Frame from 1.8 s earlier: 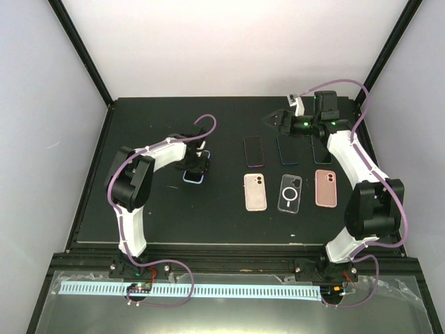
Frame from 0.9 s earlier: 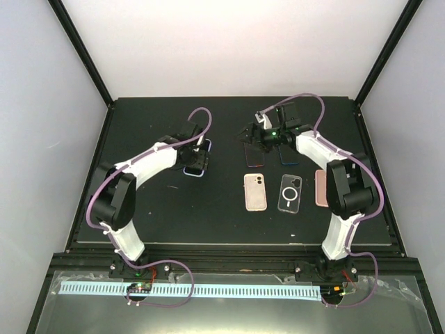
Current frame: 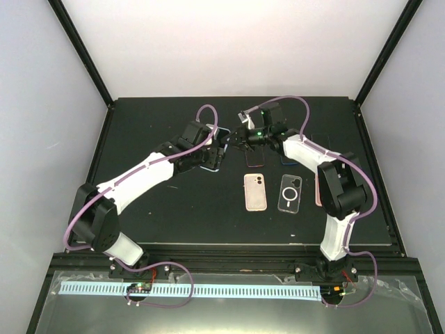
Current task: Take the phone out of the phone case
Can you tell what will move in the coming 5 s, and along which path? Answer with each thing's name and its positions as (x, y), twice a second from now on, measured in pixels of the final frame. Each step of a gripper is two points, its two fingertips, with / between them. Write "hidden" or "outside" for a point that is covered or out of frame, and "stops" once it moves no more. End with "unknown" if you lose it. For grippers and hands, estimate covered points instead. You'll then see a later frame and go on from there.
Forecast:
black phone with pink edge: (216, 148) (225, 136) (234, 129) (236, 131) (235, 132) (234, 132) (235, 142) (234, 144) (233, 143) (234, 141) (227, 151)
light blue phone case: (216, 148) (225, 136) (234, 129) (236, 131) (235, 132) (234, 132) (235, 142) (234, 144) (233, 143) (234, 141) (227, 151)
left gripper: (224, 154)/(205, 148) (233, 145)/(213, 139) (214, 146)/(207, 137) (209, 157)/(204, 140) (213, 157)/(208, 144) (213, 155)/(209, 146) (209, 149)/(207, 146) (210, 166)/(210, 154) (212, 169)/(211, 157) (212, 164)/(212, 154) (209, 165)/(210, 155)
right gripper: (222, 139)/(231, 144) (232, 127)/(236, 130) (243, 119)/(245, 122) (246, 122)/(248, 124) (245, 123)/(247, 126) (245, 125)/(247, 127) (247, 132)/(249, 134) (245, 134)/(247, 136) (245, 133)/(247, 135) (245, 131)/(247, 134) (237, 142)/(239, 144)

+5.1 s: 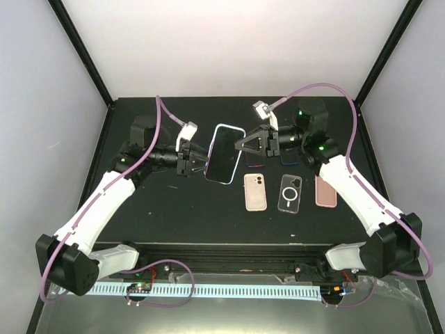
black phone with pink edge: (225, 154) (221, 158) (217, 151) (214, 145) (213, 147) stops
light blue phone case: (225, 154) (221, 158) (217, 152) (214, 145) (212, 149) (209, 148) (209, 149) stops
left gripper: (208, 166)/(210, 155) (207, 161)/(208, 155) (205, 154)/(206, 150) (203, 150)/(203, 145) (202, 154)/(201, 148) stops
right gripper: (235, 145)/(237, 147) (229, 147)/(232, 149) (229, 139)/(231, 141) (230, 131)/(234, 132) (232, 142)/(239, 135) (217, 163)/(223, 166) (212, 162)/(216, 165) (209, 161)/(213, 165) (208, 162)/(212, 166) (209, 161)/(212, 164) (213, 158)/(216, 161)

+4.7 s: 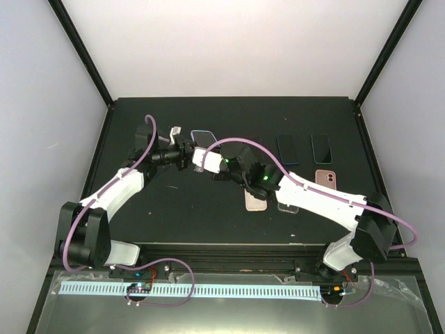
black phone with pink edge: (207, 147) (212, 145) (223, 134) (239, 131) (244, 131) (245, 131) (247, 136) (237, 140) (224, 142) (220, 142) (219, 142)
light blue phone case: (206, 149) (207, 152) (207, 158) (221, 181) (229, 192) (231, 195) stops
left gripper: (199, 152)/(197, 147) (202, 155)/(200, 151) (207, 159)/(203, 156) (222, 181)/(217, 179) (229, 193)/(225, 191) (232, 188)/(227, 184) (216, 151)/(211, 144) (207, 140)/(209, 128) (207, 142)/(212, 128) (212, 144)/(212, 135) (217, 145)/(213, 141)
right gripper: (209, 160)/(213, 164) (215, 157)/(218, 160) (229, 146)/(232, 148) (244, 143)/(248, 145) (249, 143)/(253, 145) (250, 144)/(253, 145) (249, 147)/(253, 149) (239, 147)/(241, 151) (224, 151)/(226, 155) (221, 154)/(223, 157) (220, 156)/(223, 159)

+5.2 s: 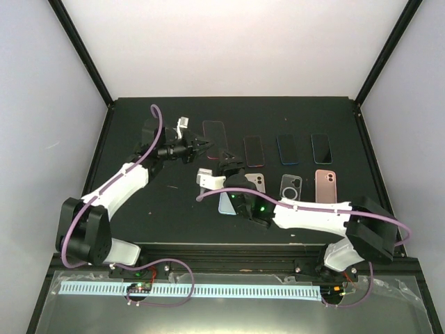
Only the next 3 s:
black phone with pink edge: (216, 140) (218, 143) (221, 146) (225, 149) (229, 152) stops
left gripper: (214, 144)/(210, 141) (217, 146)/(213, 143) (220, 148)/(216, 146) (223, 151)/(221, 148) (226, 154)/(226, 149) (220, 150)/(220, 144) (209, 140)/(209, 134)
right gripper: (222, 151)/(229, 157) (233, 156)/(239, 160) (243, 160)/(249, 163) (247, 160)/(253, 163) (248, 160)/(255, 162) (255, 154)/(262, 159) (266, 146)/(273, 153)

